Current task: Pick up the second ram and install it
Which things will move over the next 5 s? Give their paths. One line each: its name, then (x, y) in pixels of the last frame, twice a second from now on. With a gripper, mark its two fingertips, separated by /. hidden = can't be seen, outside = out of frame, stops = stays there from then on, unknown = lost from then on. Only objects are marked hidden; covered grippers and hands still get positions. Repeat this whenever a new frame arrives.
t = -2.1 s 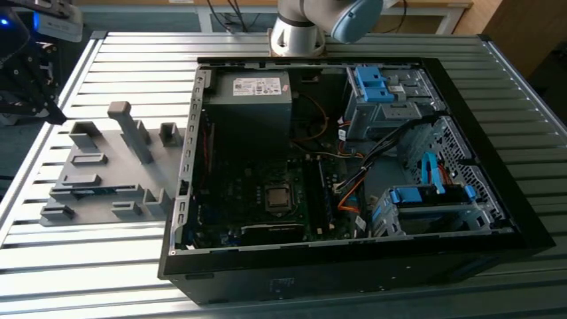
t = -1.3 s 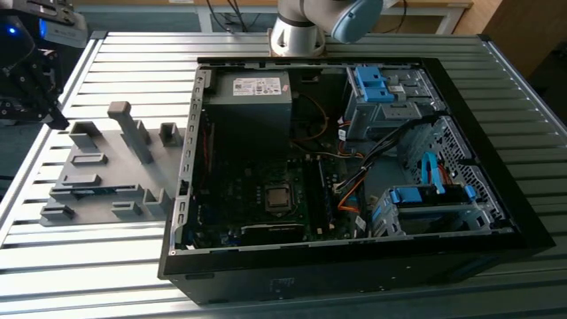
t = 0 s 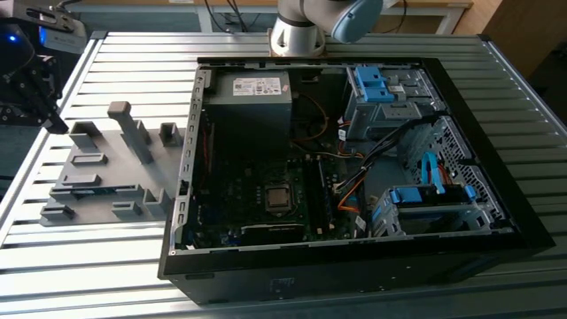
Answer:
gripper: (63, 136)/(63, 137) (63, 137)/(63, 137) (62, 140)/(62, 140) (63, 142)/(63, 142) (64, 146)/(64, 146) (64, 152)/(63, 152) (63, 157)/(63, 158) (65, 160)/(64, 163) (69, 161)/(67, 168) (72, 162)/(69, 173) (75, 165)/(71, 176)

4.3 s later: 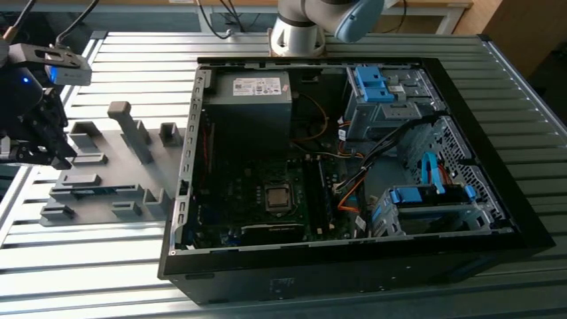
gripper: (71, 162)/(68, 170) (74, 164)/(70, 175) (77, 168)/(73, 179) (78, 171)/(75, 182) (79, 171)/(75, 182) (79, 171)/(75, 183) (80, 170)/(75, 184) (82, 173)/(77, 188) (84, 176)/(79, 191) (86, 178)/(81, 193) (87, 179)/(82, 194)

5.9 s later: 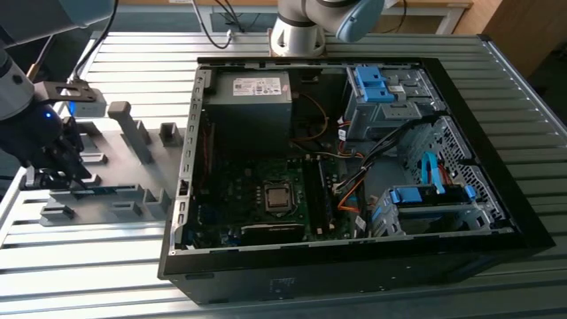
gripper: (88, 180)/(83, 194) (88, 183)/(85, 193) (90, 185)/(87, 195) (92, 187)/(89, 197) (93, 188)/(90, 198) (93, 190)/(91, 197) stops

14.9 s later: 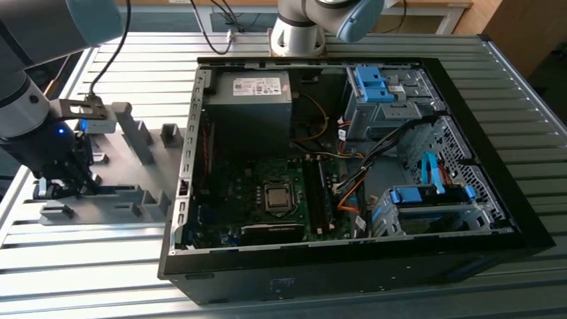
RAM stick: (93, 191) (93, 191) (93, 190) (93, 190) (92, 189) (91, 188) (90, 186) (88, 184) (87, 181) (85, 179) (84, 177)
gripper: (95, 194)/(94, 196) (95, 194)/(94, 196) (95, 194)/(94, 196) (95, 194)/(94, 196) (94, 192)/(93, 195) (92, 191)/(92, 193) (91, 190)/(90, 192) (90, 188)/(89, 190) (88, 187)/(87, 189) (86, 185)/(85, 187) (83, 182)/(82, 184)

